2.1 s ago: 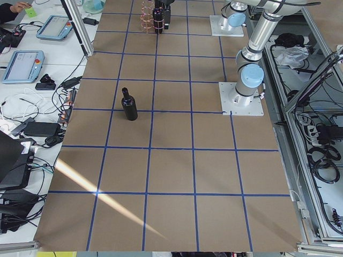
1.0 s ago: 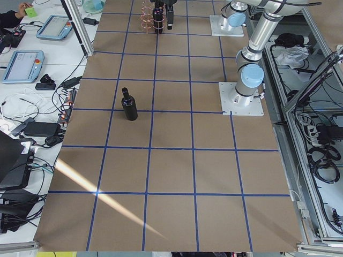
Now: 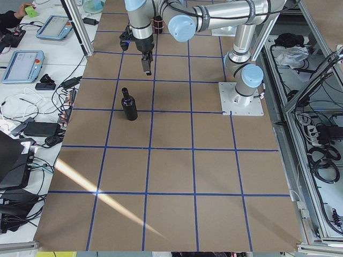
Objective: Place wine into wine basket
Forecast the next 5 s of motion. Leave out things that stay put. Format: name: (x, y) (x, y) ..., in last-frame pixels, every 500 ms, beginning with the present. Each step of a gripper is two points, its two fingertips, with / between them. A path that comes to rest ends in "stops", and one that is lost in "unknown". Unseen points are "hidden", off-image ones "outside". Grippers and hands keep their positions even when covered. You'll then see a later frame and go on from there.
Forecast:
dark wine bottle: (129, 105) (129, 105) (129, 105) (129, 105) (129, 105) (129, 105) (130, 104) (140, 92) (150, 81) (160, 69) (162, 62)
robot's left gripper: (145, 88)/(147, 75) (132, 98)/(137, 84) (125, 99)/(131, 86) (122, 99)/(127, 86) (122, 98)/(126, 86) (124, 100)/(128, 89) (127, 99)/(129, 92) (128, 95)/(130, 90) (138, 79)/(139, 75) (158, 62)/(158, 58) (163, 51)/(162, 48)

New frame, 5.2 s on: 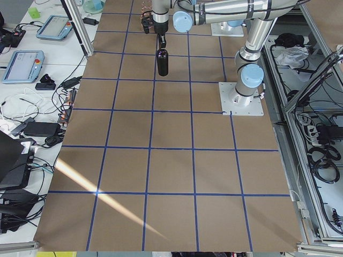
dark wine bottle: (162, 59) (166, 53) (170, 47) (174, 42) (173, 44) stops
robot's left gripper: (164, 47)/(163, 43) (171, 35)/(170, 31) (176, 33)/(175, 29) (174, 34)/(173, 31) (173, 36)/(172, 33) (173, 37)/(172, 30) (173, 27)/(171, 18) (169, 27)/(165, 17) (168, 30)/(165, 19) (168, 31)/(168, 20) (167, 32)/(168, 20)
robot's right gripper: outside outside outside outside outside outside outside outside (173, 1)/outside (175, 15)/(176, 8) (170, 22)/(171, 14)

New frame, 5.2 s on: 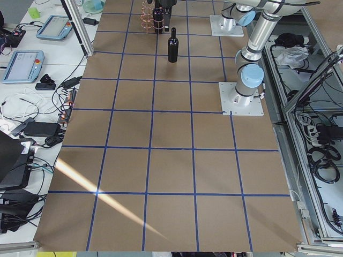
dark wine bottle: (173, 47) (173, 47) (173, 47) (173, 47) (173, 47) (173, 47) (172, 42) (171, 38) (170, 35) hidden hidden
robot's right gripper: (168, 26)/(169, 18) (164, 32)/(166, 24) (167, 36)/(168, 28) (171, 38)/(172, 29) (174, 39)/(174, 30) (174, 39)/(175, 32) (175, 38)/(175, 34) (174, 36)/(174, 33) (172, 14)/(172, 11) outside outside

